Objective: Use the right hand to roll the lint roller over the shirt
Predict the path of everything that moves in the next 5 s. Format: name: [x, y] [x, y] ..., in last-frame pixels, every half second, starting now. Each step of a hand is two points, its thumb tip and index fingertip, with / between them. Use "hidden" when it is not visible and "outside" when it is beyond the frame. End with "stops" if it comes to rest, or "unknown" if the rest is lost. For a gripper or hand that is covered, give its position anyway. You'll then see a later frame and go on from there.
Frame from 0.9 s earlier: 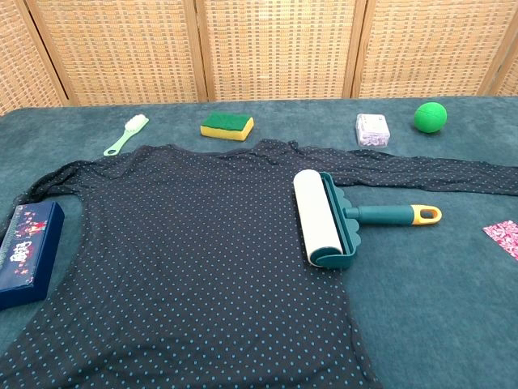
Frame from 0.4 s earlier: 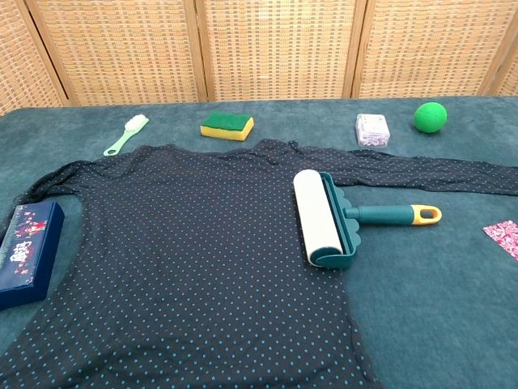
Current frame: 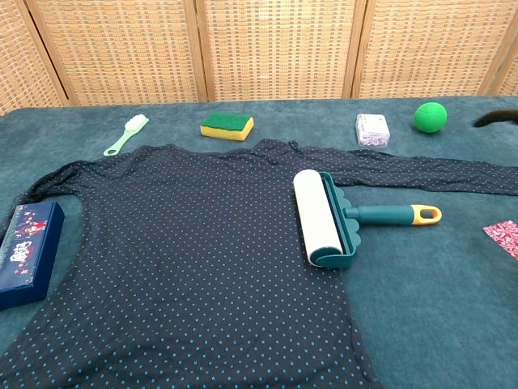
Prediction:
teal lint roller: [345, 218] [345, 218] [345, 218] [345, 218] [341, 212] [318, 191] [300, 193] [270, 219] [235, 252] [240, 253] [295, 202]
right robot hand: [516, 156]/[474, 124] [410, 227]/[388, 194] [396, 221]/[379, 202] [383, 224]/[368, 205] [374, 214]/[360, 197] [353, 180]/[338, 167] [335, 175]/[319, 165] [303, 199]/[287, 189] [271, 228]/[253, 218] [273, 230]/[255, 219] [320, 183]/[303, 171]

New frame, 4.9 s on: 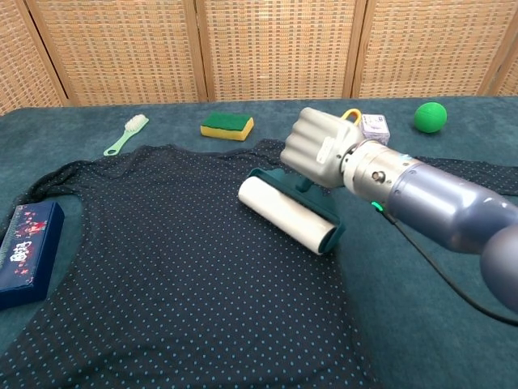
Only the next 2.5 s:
teal lint roller: [299, 199] [282, 214] [241, 260] [258, 251] [311, 207] [337, 196]
right robot hand: [323, 180]/[306, 168] [310, 197]/[291, 186] [270, 242]/[248, 229] [286, 236]/[266, 223] [339, 193]/[321, 181] [360, 177]/[320, 144]

